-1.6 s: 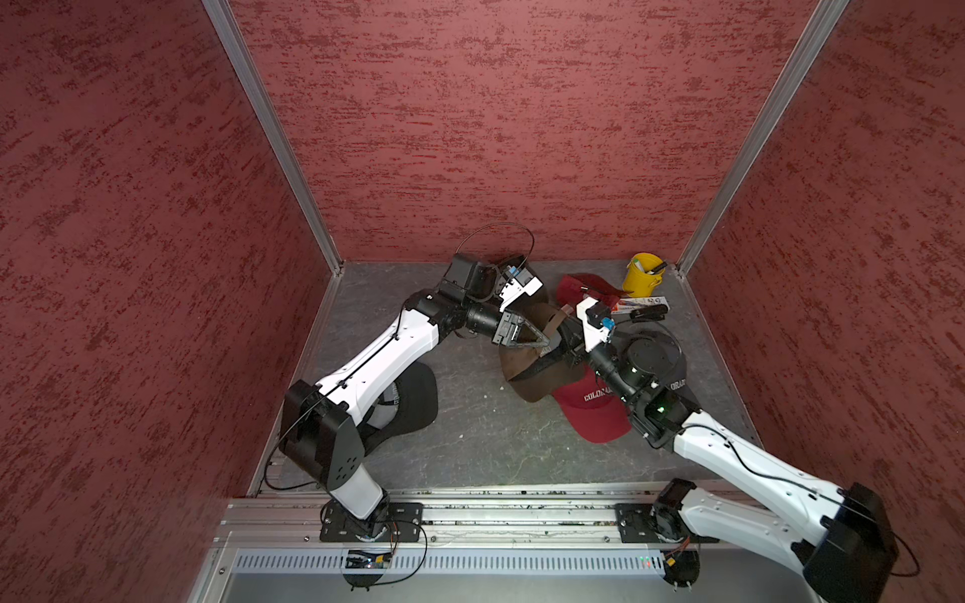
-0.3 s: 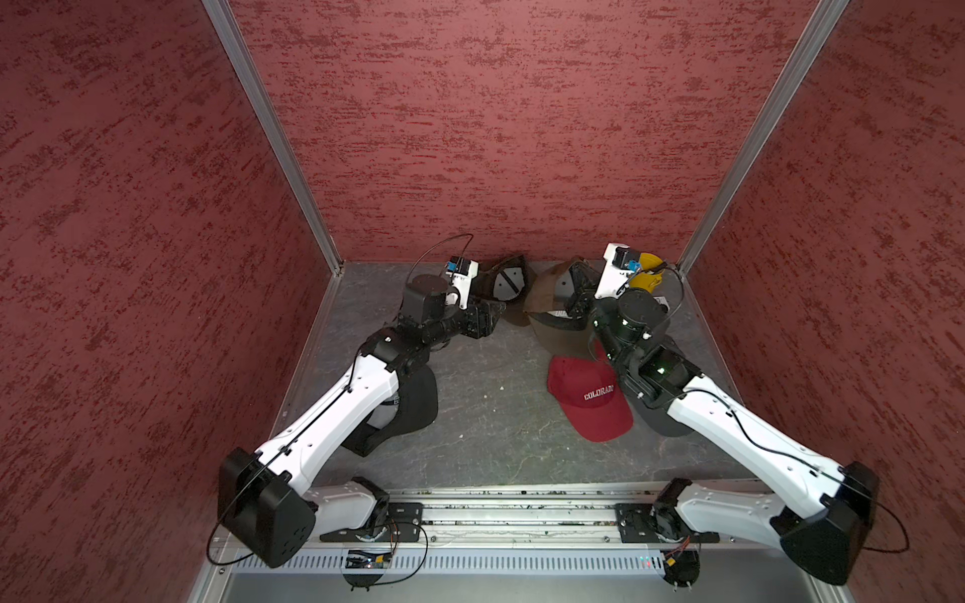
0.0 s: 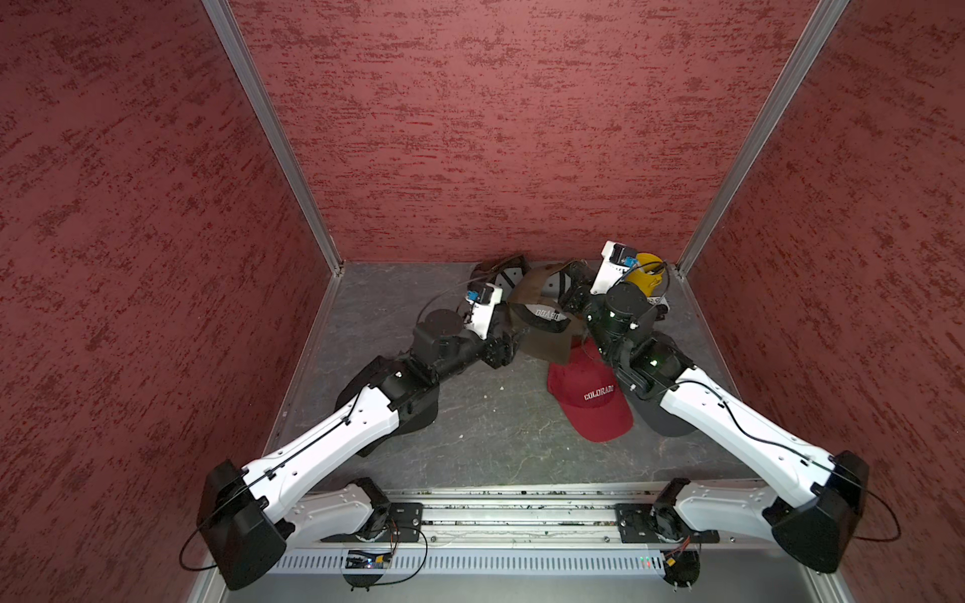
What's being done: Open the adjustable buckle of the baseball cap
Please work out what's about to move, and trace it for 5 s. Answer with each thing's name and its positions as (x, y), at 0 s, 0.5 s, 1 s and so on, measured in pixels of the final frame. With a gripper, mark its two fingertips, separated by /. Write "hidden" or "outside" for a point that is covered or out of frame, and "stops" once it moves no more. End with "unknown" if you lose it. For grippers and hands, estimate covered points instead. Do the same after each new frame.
brown cap with white lettering: (546, 309) (546, 307) (547, 305) (551, 313) (546, 329) (536, 355) (534, 376) (532, 388) (523, 396) stops
left gripper: (511, 333)/(520, 341) (520, 334)/(530, 341) (529, 334)/(540, 341) (535, 339)/(543, 344) (533, 349)/(536, 354) (523, 365)/(525, 370) (517, 381)/(518, 385) (514, 393)/(514, 398) (503, 390)/(505, 399) (462, 352)/(468, 366) (398, 311)/(408, 323)
right gripper: (565, 274)/(570, 271) (560, 277)/(564, 274) (554, 280)/(559, 277) (550, 284)/(556, 280) (543, 287)/(552, 280) (545, 281)/(560, 276) (550, 278)/(569, 276) (549, 289)/(567, 286) (535, 306)/(549, 300) (488, 327)/(499, 319) (432, 357)/(444, 350)

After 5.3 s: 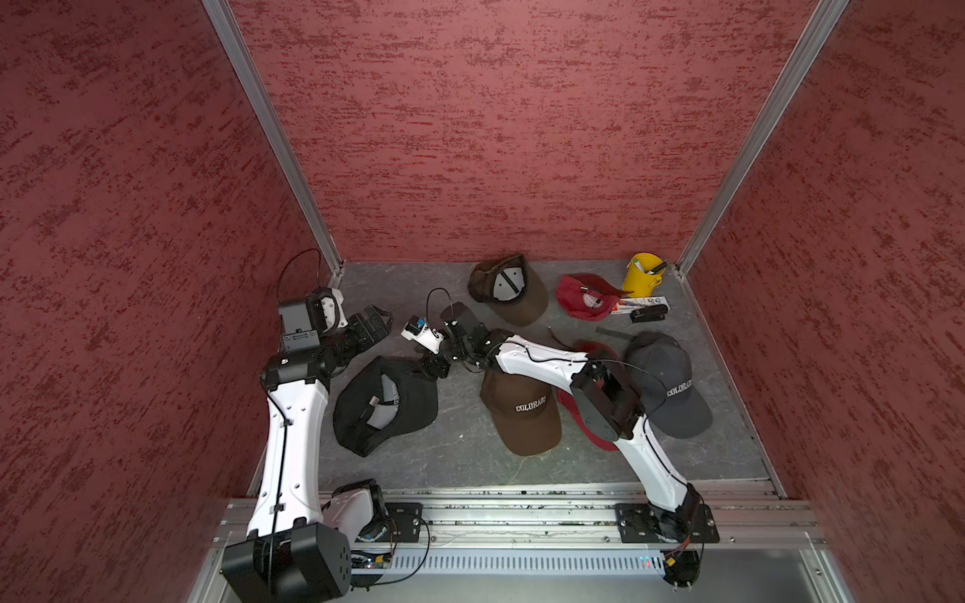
black cap: (386, 404) (384, 406) (387, 400) (433, 349) (496, 316) (510, 320) (515, 326) (514, 330) (514, 332) (517, 332) (516, 339)
left gripper: (383, 308)/(392, 321) (388, 314)/(397, 327) (390, 312)/(399, 326) (414, 309)/(417, 326) (439, 312)/(441, 325) (470, 328)/(473, 340) (484, 320)/(488, 331) (483, 322)/(486, 333) (483, 323)/(486, 336) (485, 326)/(488, 338) (485, 332)/(488, 339)
right gripper: (418, 369)/(430, 365) (413, 378)/(425, 377) (417, 373)/(423, 370) (466, 330)/(468, 326) (533, 312)/(535, 307) (539, 313)/(541, 307) (543, 319)/(546, 311) (543, 324)/(547, 315) (543, 327)/(548, 317) stops

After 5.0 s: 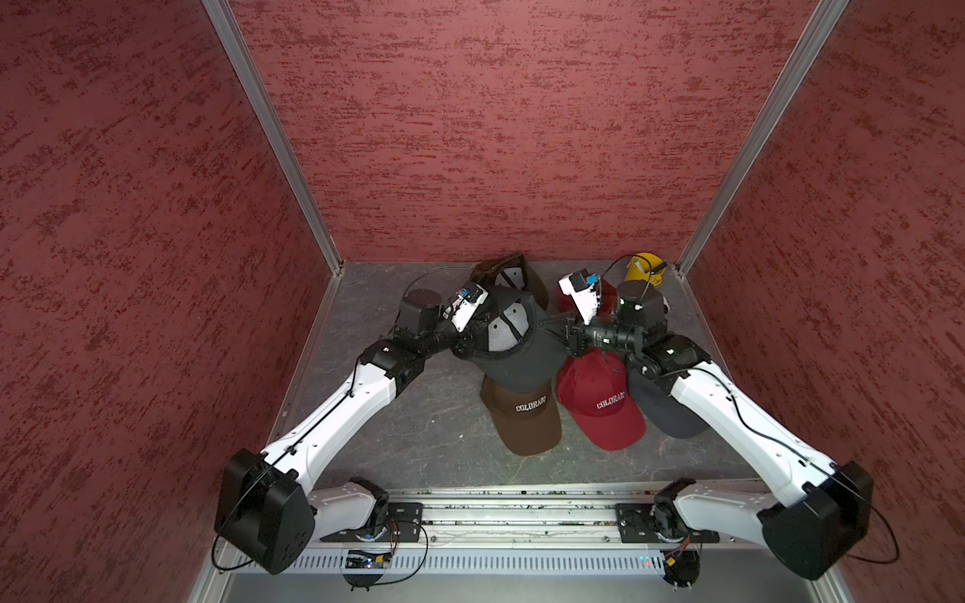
left gripper: (485, 332)/(488, 339) (472, 335)/(477, 342) (475, 330)/(480, 336) (487, 323)/(490, 329) (499, 314)/(502, 320) (514, 312)/(516, 320) (523, 298)/(525, 308) (540, 295)/(540, 305) (546, 297)/(546, 305) (530, 305)/(532, 313) (522, 318)/(524, 324)
right gripper: (547, 332)/(552, 321) (544, 332)/(549, 320) (535, 327)/(540, 317) (525, 315)/(531, 306) (514, 303)/(519, 297) (537, 305)/(540, 300) (535, 298)/(538, 294) (539, 304)/(542, 299) (541, 307)/(545, 303) (544, 300)/(547, 295) (546, 298)/(549, 294)

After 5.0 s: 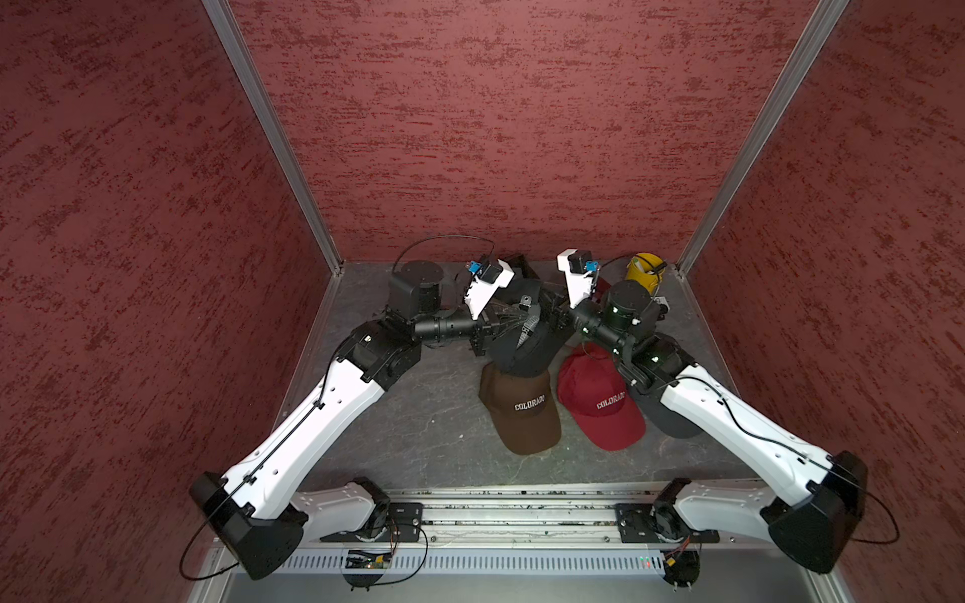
black cap: (526, 329) (527, 315) (527, 314) (528, 316) (527, 321) (524, 340) (530, 334) (525, 319) (521, 306) (520, 289) (519, 281)
left gripper: (522, 318)/(523, 324) (526, 316)/(527, 322) (525, 319)/(526, 325) (526, 316)/(528, 322) (528, 312)/(530, 318) (531, 309)/(532, 315) (531, 311)/(532, 317) (520, 313)/(521, 319) (505, 308)/(507, 314) (488, 291)/(492, 297) (485, 301)/(493, 308)
right gripper: (546, 298)/(549, 294) (548, 298)/(551, 294) (550, 298)/(553, 294) (548, 298)/(551, 294) (544, 299)/(547, 294) (533, 300)/(536, 295) (537, 297)/(540, 292) (538, 283)/(542, 280) (538, 271)/(542, 268) (538, 255)/(542, 252) (538, 247)/(543, 244)

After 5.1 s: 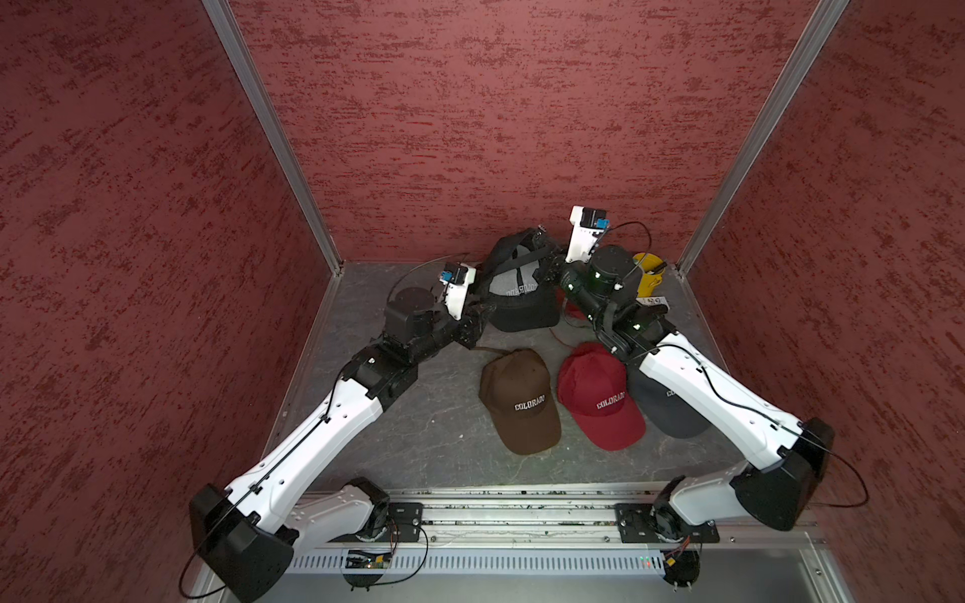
black cap: (519, 280) (516, 276) (510, 282) (502, 285) (485, 300) (471, 327) (461, 360) (452, 375) (445, 395) stops
left gripper: (485, 306)/(495, 314) (529, 330)/(544, 329) (536, 326)/(548, 329) (516, 327)/(522, 331) (486, 352)/(492, 356) (463, 374)/(466, 379) (452, 388)/(453, 394) (446, 396)/(448, 403) (434, 403)/(437, 412) (430, 363)/(442, 386) (437, 350)/(449, 367)
right gripper: (538, 246)/(543, 243) (535, 247)/(539, 244) (527, 252)/(531, 249) (518, 256)/(523, 253) (501, 269)/(506, 264) (489, 285)/(497, 277) (495, 297)/(506, 288) (513, 300)/(522, 291) (532, 297)/(540, 288) (535, 289)/(540, 280) (531, 296)/(534, 288)

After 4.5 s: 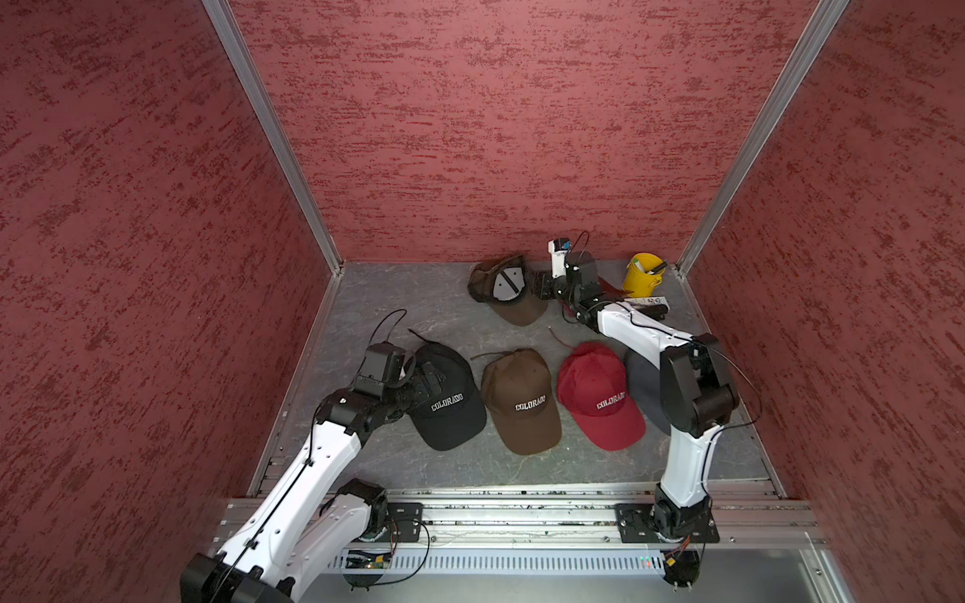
brown cap with white lining: (508, 288) (502, 291) (496, 295) (498, 280) (511, 276) (516, 291) (511, 306) (498, 320) (503, 327) (513, 325) (517, 323)
left gripper: (430, 363)/(442, 386) (437, 350)/(449, 367) (443, 337)/(457, 348) (452, 313)/(465, 317) (473, 298)/(484, 303) (483, 295)/(491, 300) (482, 296)/(488, 300) (489, 300)/(495, 303) (503, 303)/(508, 306) (511, 305)/(516, 308) (514, 305)/(518, 309)
right gripper: (535, 289)/(540, 280) (531, 296)/(534, 288) (527, 302)/(529, 295) (533, 286)/(535, 282) (546, 283)/(549, 277) (551, 297)/(557, 291) (549, 308)/(560, 300) (539, 309)/(555, 296) (525, 312)/(543, 293) (521, 294)/(533, 283) (525, 281)/(530, 277)

